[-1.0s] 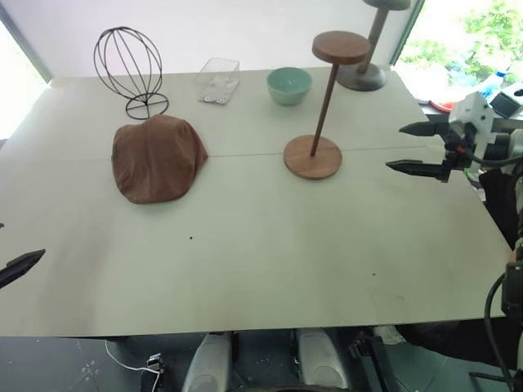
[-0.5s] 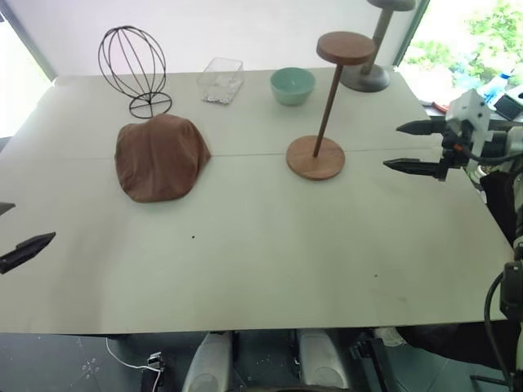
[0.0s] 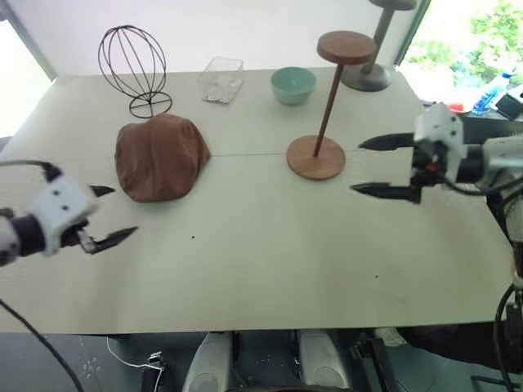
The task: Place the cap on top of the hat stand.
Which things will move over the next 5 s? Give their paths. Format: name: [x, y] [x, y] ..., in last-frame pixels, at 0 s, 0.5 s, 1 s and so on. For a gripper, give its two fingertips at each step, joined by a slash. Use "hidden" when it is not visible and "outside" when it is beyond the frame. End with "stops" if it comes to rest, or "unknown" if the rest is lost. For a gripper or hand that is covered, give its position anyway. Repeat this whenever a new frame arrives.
brown flat cap: [160, 158] [171, 155] [173, 154] [174, 149] [172, 128] hidden [384, 36] [360, 76] [356, 76] [352, 76] [349, 74]
left gripper: [115, 190]/[138, 227] [144, 179]/[156, 207] [163, 163]/[171, 188] [161, 159]/[166, 168] [151, 130]/[156, 136] outside [350, 22]/[347, 30] [334, 66]/[332, 73] [282, 54]/[287, 105] [216, 90]/[219, 117] [217, 103]/[218, 130]
right gripper: [358, 146]/[350, 187] [328, 146]/[313, 192] [327, 143]/[309, 187] [332, 136]/[314, 181] [390, 106]/[363, 147] [460, 73]/[421, 111] [478, 60]/[436, 97] [458, 65]/[418, 100] [401, 98]/[366, 141] [346, 94]/[317, 141] [348, 75]/[330, 111]

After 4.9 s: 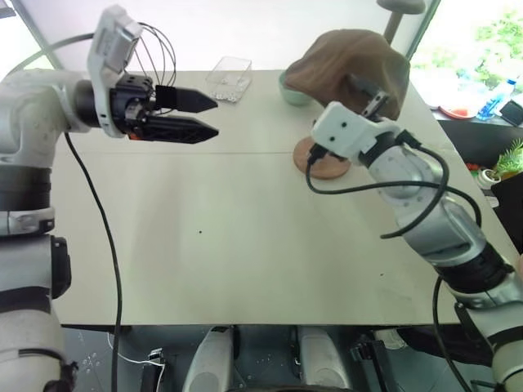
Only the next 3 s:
brown flat cap: [351, 75] [341, 70] [331, 65] [332, 70] [333, 75] [330, 78] [328, 78]
left gripper: [218, 105]/[219, 132] [213, 94]/[216, 121] [208, 84]/[213, 109] [196, 64]/[203, 87] [192, 56]/[200, 78] [183, 54]/[191, 75] [159, 65]/[169, 90]
right gripper: [349, 76]/[328, 114] [346, 69]/[334, 100] [343, 61]/[339, 86] [351, 71]/[350, 92] [385, 71]/[361, 106] [427, 80]/[393, 120] [459, 65]/[443, 102]

